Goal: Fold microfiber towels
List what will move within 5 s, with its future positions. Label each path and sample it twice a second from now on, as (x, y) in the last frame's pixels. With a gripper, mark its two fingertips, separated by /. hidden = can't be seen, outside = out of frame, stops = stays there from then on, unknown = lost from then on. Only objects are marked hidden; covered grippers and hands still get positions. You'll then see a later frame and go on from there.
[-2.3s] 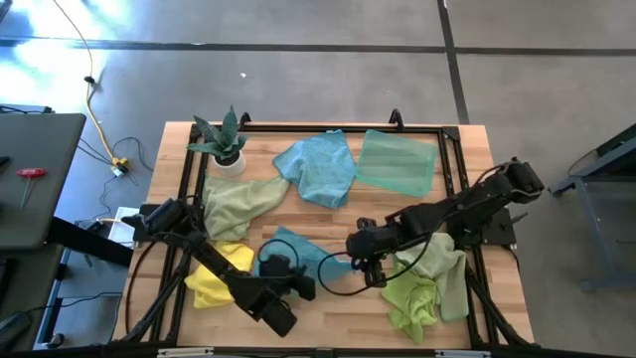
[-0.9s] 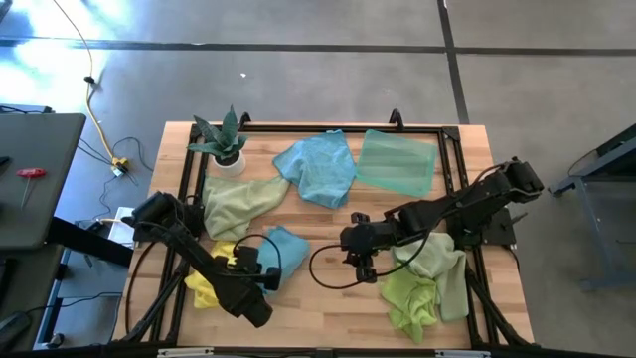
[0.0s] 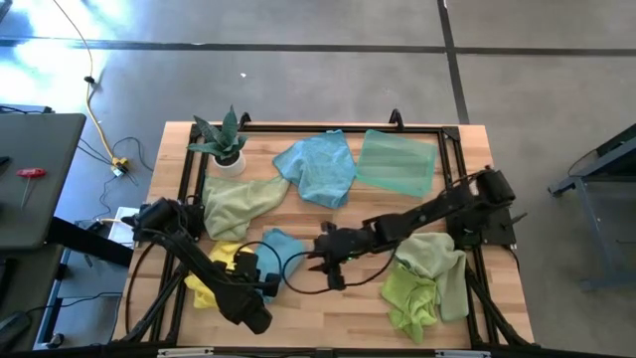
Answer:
blue microfiber towel: (278, 260) (279, 260) (279, 261) (279, 262) (296, 271) (305, 275) stops
robot's left gripper: (250, 267)/(250, 267) (250, 267)/(250, 267) (250, 267)/(251, 267) (237, 267)/(247, 270) (230, 267)/(241, 271) (255, 275)/(265, 282) (294, 282)/(301, 291) (300, 305)/(307, 313) (301, 309)/(307, 318) (292, 282)/(297, 293) (269, 277)/(271, 289)
robot's right gripper: (308, 270)/(307, 260) (293, 261)/(293, 251) (295, 253)/(297, 244) (300, 257)/(302, 248) (319, 269)/(320, 260) (317, 265)/(318, 256) (313, 265)/(313, 256) (311, 264)/(312, 254) (308, 265)/(309, 256) (330, 274)/(334, 266) (370, 291)/(375, 280)

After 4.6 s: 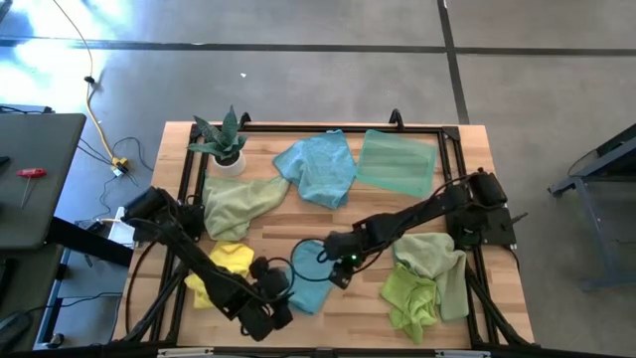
blue microfiber towel: (308, 276) (308, 276) (308, 276) (308, 276) (308, 276) (308, 276) (308, 276) (311, 271) (315, 270) (330, 245) (352, 204)
robot's left gripper: (288, 282)/(293, 294) (262, 271)/(265, 283) (237, 245)/(241, 257) (274, 248)/(279, 258) (287, 264)/(291, 274) (290, 269)/(294, 278) (291, 268)/(295, 277) (292, 266)/(296, 275) (295, 268)/(298, 277) (295, 253)/(298, 263) (293, 233)/(297, 243)
robot's right gripper: (339, 277)/(343, 268) (374, 292)/(379, 281) (379, 270)/(385, 261) (352, 248)/(358, 249) (339, 259)/(351, 259) (328, 266)/(341, 265) (325, 262)/(336, 261) (331, 253)/(331, 253) (332, 261)/(332, 261) (344, 231)/(344, 231) (366, 184)/(366, 184)

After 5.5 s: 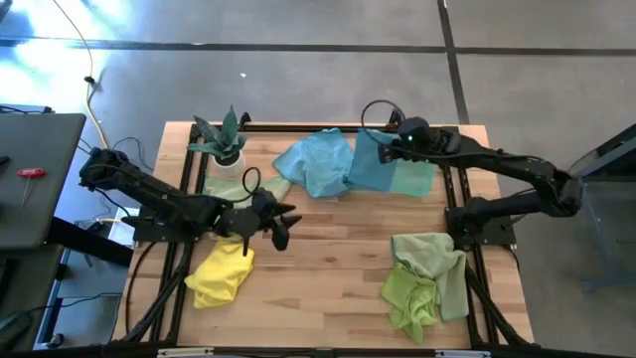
blue microfiber towel: (374, 162) (380, 142) (379, 149) (385, 162) (394, 168) (396, 169) stops
robot's left gripper: (296, 208)/(302, 216) (298, 190)/(304, 197) (302, 188)/(307, 196) (299, 174)/(302, 184) (294, 168)/(297, 178) (294, 168)/(297, 178) (293, 166)/(297, 175) (286, 176)/(291, 184) (284, 169)/(287, 178) (260, 223)/(261, 231) (223, 234)/(230, 241)
robot's right gripper: (388, 146)/(388, 146) (396, 123)/(396, 123) (394, 139)/(394, 139) (392, 158)/(392, 158) (398, 170)/(399, 170) (402, 180)/(415, 184) (386, 166)/(400, 168) (358, 168)/(370, 161) (352, 175)/(360, 163) stops

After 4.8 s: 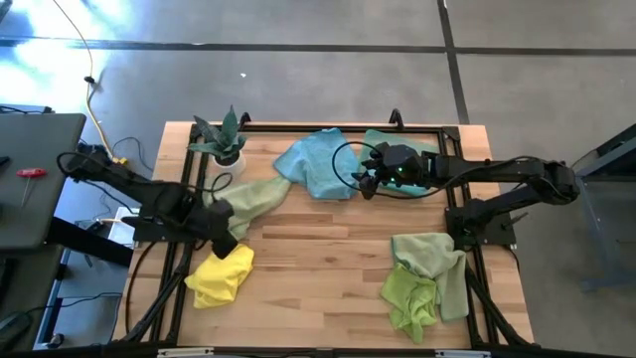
yellow microfiber towel: (220, 274) (220, 274) (221, 274) (221, 273) (263, 265) (309, 255) (333, 249) (352, 243) (355, 241) (354, 237) (346, 232)
robot's left gripper: (224, 237)/(230, 245) (218, 241)/(225, 250) (225, 243)/(232, 251) (229, 237)/(233, 242) (261, 248)/(261, 248) (306, 234)/(306, 234) (325, 235)/(325, 235) (316, 229)/(316, 229) (328, 222)/(328, 222) (331, 215)/(331, 215) (323, 205)/(323, 205)
robot's right gripper: (351, 174)/(361, 164) (351, 174)/(361, 164) (352, 175)/(361, 165) (352, 175)/(361, 165) (352, 175)/(361, 165) (352, 175)/(361, 165) (350, 173)/(360, 164) (348, 215)/(344, 201) (339, 219)/(333, 201) (337, 230)/(328, 214) (337, 231)/(331, 218)

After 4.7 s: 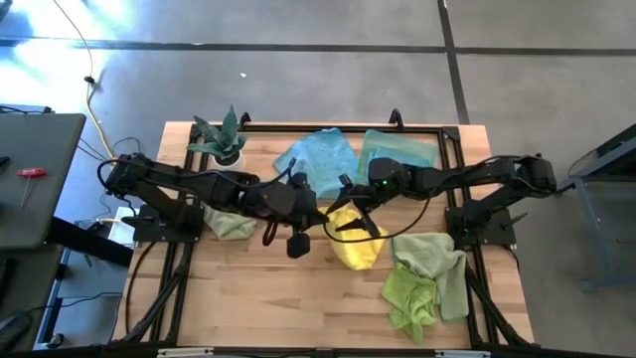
yellow microfiber towel: (354, 236) (340, 231) (328, 229) (324, 230) (316, 234) (322, 238) (328, 226) (330, 209) (324, 176) (323, 205) (322, 233)
robot's left gripper: (329, 219)/(329, 219) (319, 199)/(319, 199) (318, 202)/(318, 202) (319, 204)/(319, 204) (299, 213)/(299, 213) (301, 225)/(301, 225) (308, 209)/(308, 209) (312, 182)/(312, 182) (304, 154)/(304, 154) (302, 226)/(302, 226) (307, 278)/(307, 278)
robot's right gripper: (335, 230)/(327, 214) (336, 230)/(331, 219) (334, 226)/(331, 219) (333, 222)/(333, 221) (336, 217)/(336, 217) (352, 230)/(352, 230) (370, 210)/(370, 210) (366, 187)/(366, 187) (357, 160)/(357, 160) (359, 210)/(359, 210) (364, 268)/(364, 268)

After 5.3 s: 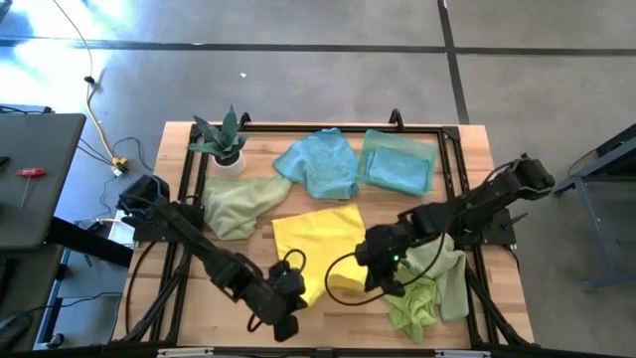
robot's left gripper: (307, 306)/(307, 306) (305, 316)/(305, 316) (301, 289)/(301, 289) (300, 252)/(300, 252) (295, 234)/(295, 234) (283, 231)/(283, 231) (281, 228)/(281, 228) (280, 225)/(281, 225) (274, 222)/(282, 227) (257, 217)/(262, 224) (259, 235)/(266, 239)
robot's right gripper: (365, 291)/(365, 291) (361, 309)/(361, 309) (358, 289)/(358, 289) (360, 249)/(360, 249) (355, 226)/(355, 226) (351, 226)/(351, 226) (344, 216)/(344, 216) (350, 220)/(350, 219) (346, 215)/(343, 205) (355, 209)/(354, 197) (357, 210)/(360, 197)

